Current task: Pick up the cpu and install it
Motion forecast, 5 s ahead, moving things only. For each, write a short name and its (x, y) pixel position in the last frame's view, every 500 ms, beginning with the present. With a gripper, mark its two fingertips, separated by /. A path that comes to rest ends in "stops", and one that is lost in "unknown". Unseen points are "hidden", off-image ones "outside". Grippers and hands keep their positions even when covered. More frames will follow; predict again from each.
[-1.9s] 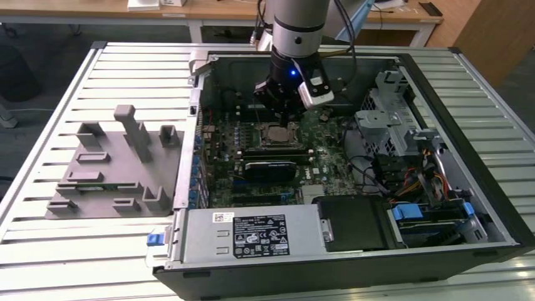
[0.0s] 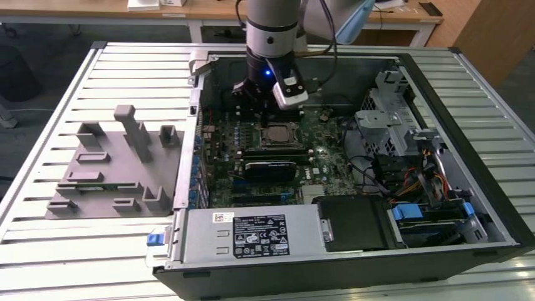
metal CPU socket lever: (254, 119) (254, 119) (254, 119) (254, 119) (256, 117) (258, 116) (263, 116) (268, 117) stops
gripper: (263, 128)/(263, 128) (255, 128)/(255, 128) (252, 126)/(252, 126) (250, 121)/(250, 121) (248, 115)/(248, 115) (248, 113)/(248, 113) (252, 113)/(252, 113) (260, 113)/(260, 113) (269, 113)/(269, 113) (277, 113)/(277, 113) (278, 113)/(278, 113)

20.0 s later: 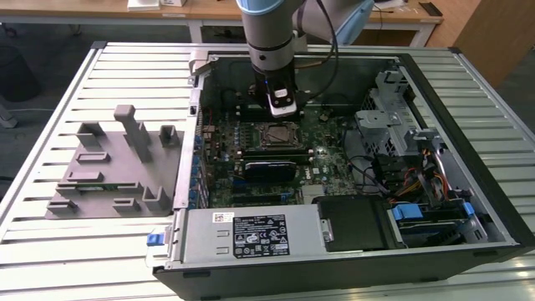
gripper: (280, 123)/(280, 123) (281, 127)/(280, 127) (281, 131)/(281, 131) (282, 134)/(281, 134) (282, 134)/(281, 134) (282, 131)/(282, 130) (282, 129)/(282, 128) (282, 129)/(282, 129) (279, 130)/(279, 130) stops

